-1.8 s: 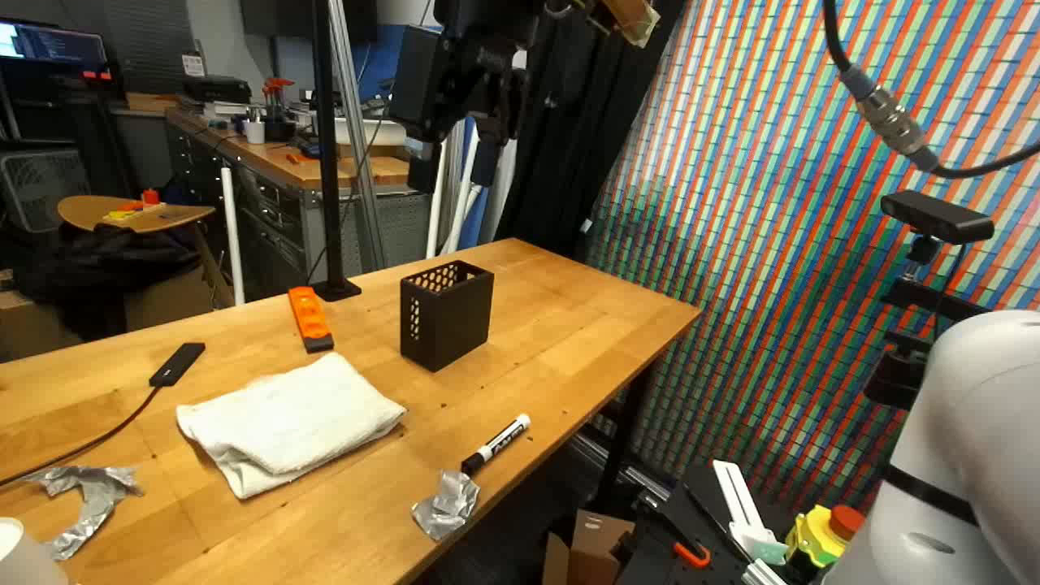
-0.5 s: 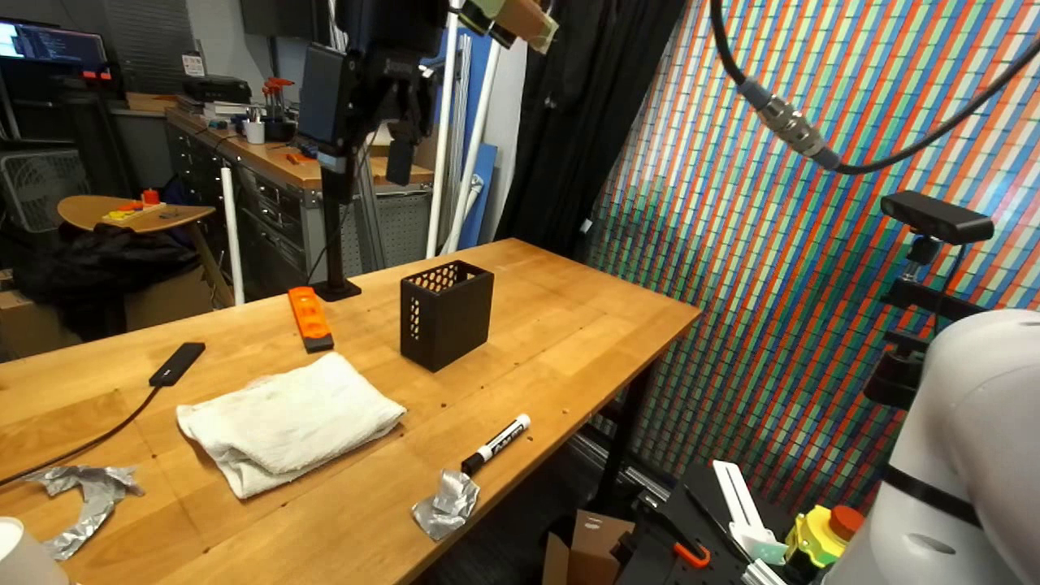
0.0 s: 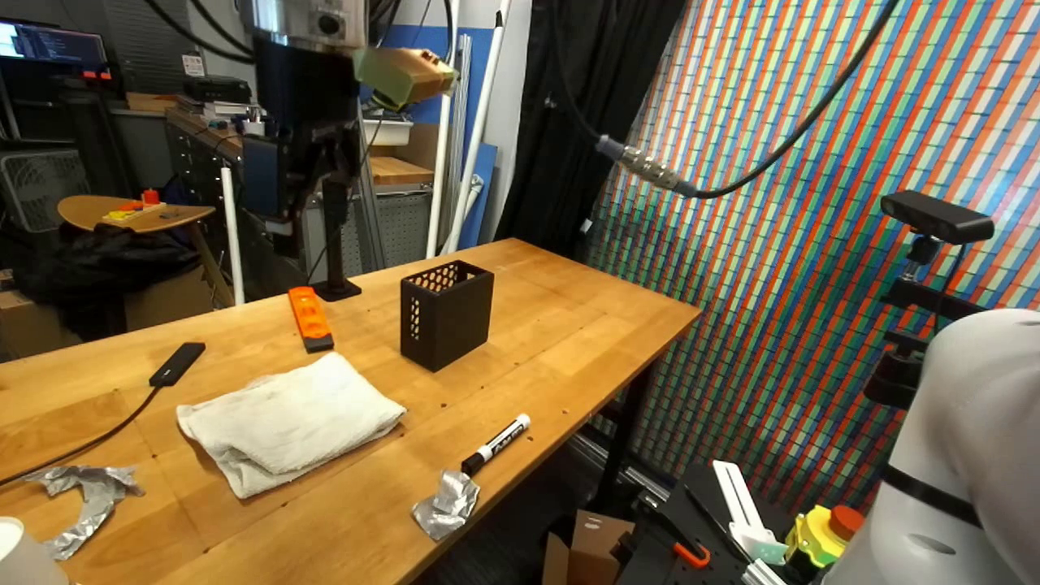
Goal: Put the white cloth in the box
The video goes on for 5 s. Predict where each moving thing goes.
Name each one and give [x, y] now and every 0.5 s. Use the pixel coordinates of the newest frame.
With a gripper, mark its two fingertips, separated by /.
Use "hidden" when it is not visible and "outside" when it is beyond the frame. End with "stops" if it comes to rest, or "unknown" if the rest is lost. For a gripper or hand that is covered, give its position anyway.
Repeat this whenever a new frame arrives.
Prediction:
white cloth: [289, 422] [289, 422] [290, 422] [291, 423] [297, 416] [354, 345] [410, 275] [439, 255] [454, 267] [460, 275] [461, 276]
gripper: [336, 220]/[293, 253] [294, 279]/[264, 318] [281, 354]/[259, 399] [296, 398]/[283, 444] [292, 427]/[285, 447] [331, 374]/[330, 376] [403, 265]/[403, 265] [432, 240]/[432, 240] [446, 271]/[446, 271] [451, 290]/[451, 290] [455, 289]/[449, 294]

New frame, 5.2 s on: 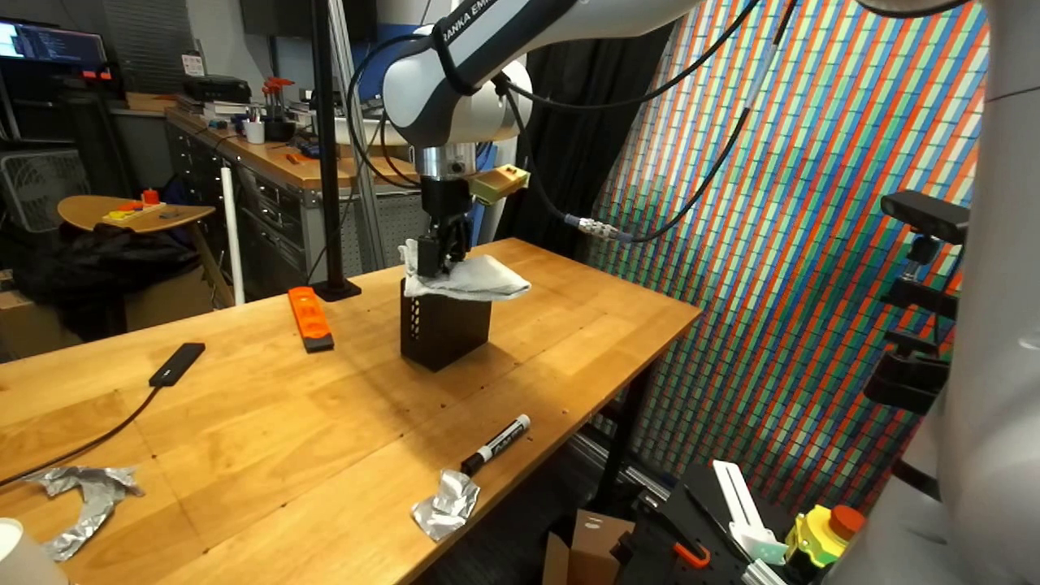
white cloth: [461, 276] [460, 278] [460, 278] [460, 278] [454, 275] [438, 274] stops
gripper: [457, 279]/[447, 289] [472, 227]/[449, 246] [466, 236]/[455, 246] [452, 256]/[452, 256] [446, 276]/[446, 276] [436, 311]/[436, 312] [436, 311]/[435, 311] [443, 248]/[443, 249] [481, 244]/[481, 244] [487, 268]/[486, 268] [475, 268]/[475, 268]

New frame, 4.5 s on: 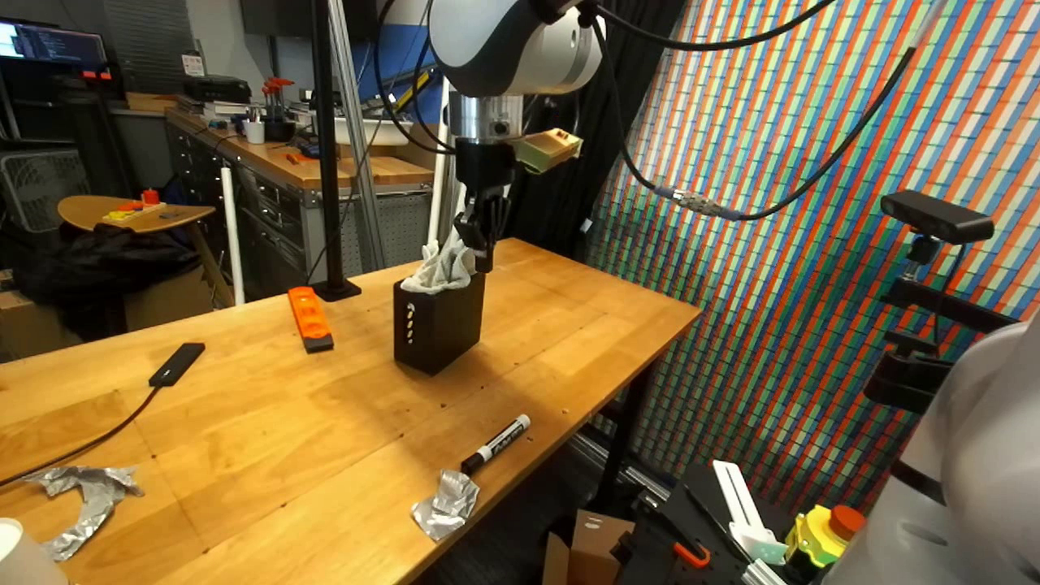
white cloth: [439, 276] [438, 277] [436, 281] [429, 302] [428, 304] [428, 304] [427, 304] [427, 304] [426, 309] [422, 317] [422, 316]
gripper: [486, 268]/[486, 269] [474, 267]/[474, 267] [457, 254]/[457, 254] [447, 298]/[447, 298] [445, 321]/[445, 321] [446, 307]/[446, 307] [435, 255]/[434, 255] [428, 264]/[428, 264] [435, 304]/[435, 304] [432, 324]/[432, 324] [436, 302]/[435, 302]

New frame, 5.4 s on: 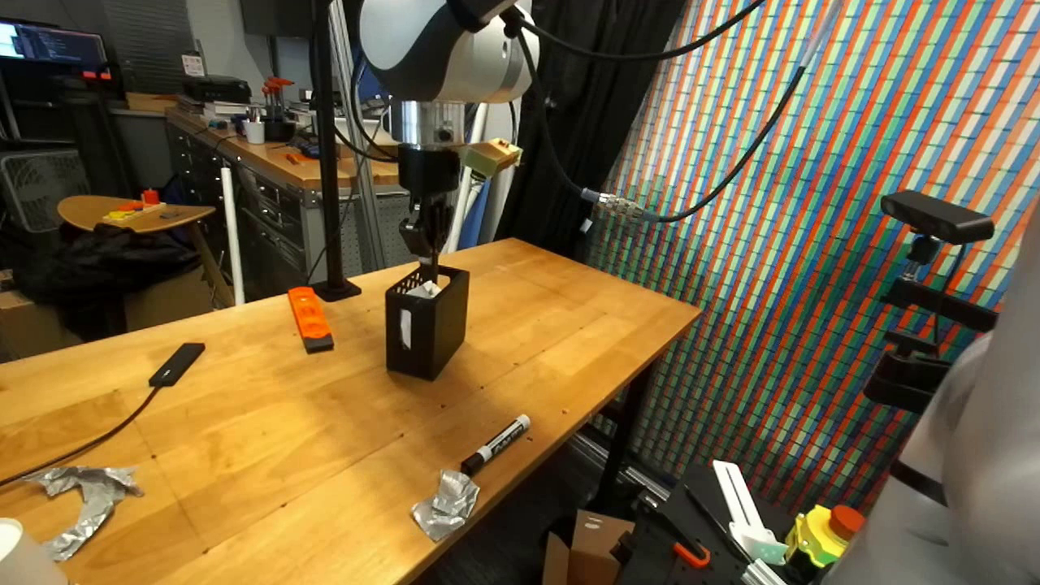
gripper: [431, 276]/[431, 276] [420, 284]/[420, 284] [413, 291]/[413, 291] [420, 297]/[420, 297] [431, 283]/[431, 283] [420, 285]/[420, 286] [419, 287]/[419, 287] [421, 292]/[421, 292] [425, 309]/[425, 309] [425, 320]/[425, 321] [422, 321]/[422, 321]

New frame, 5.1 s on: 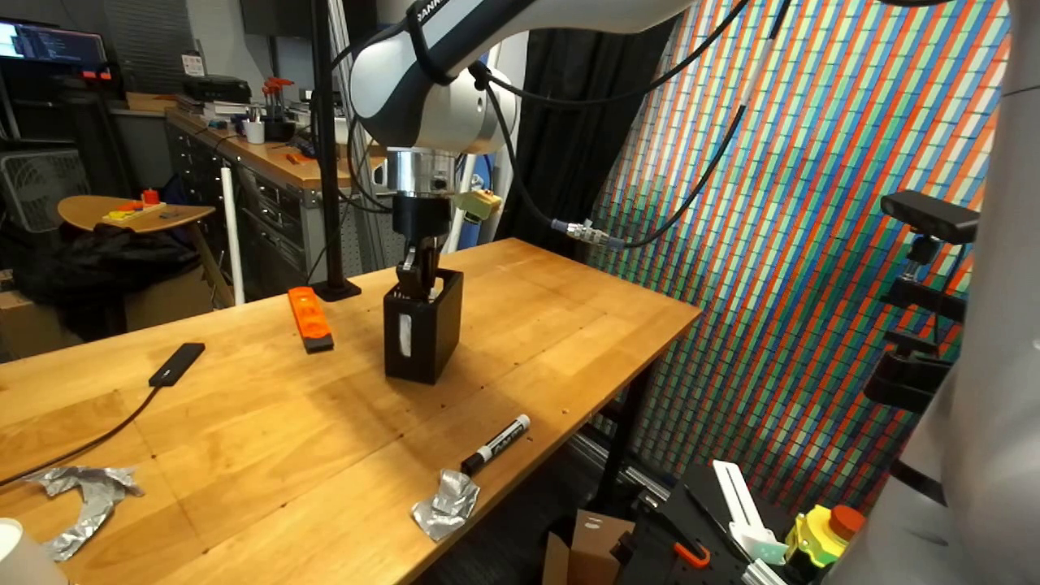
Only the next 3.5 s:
gripper: [421, 319]/[421, 319] [414, 297]/[414, 297] [414, 287]/[414, 287] [422, 298]/[422, 298] [419, 326]/[419, 326] [418, 333]/[418, 333] [413, 284]/[412, 284] [412, 256]/[405, 261]

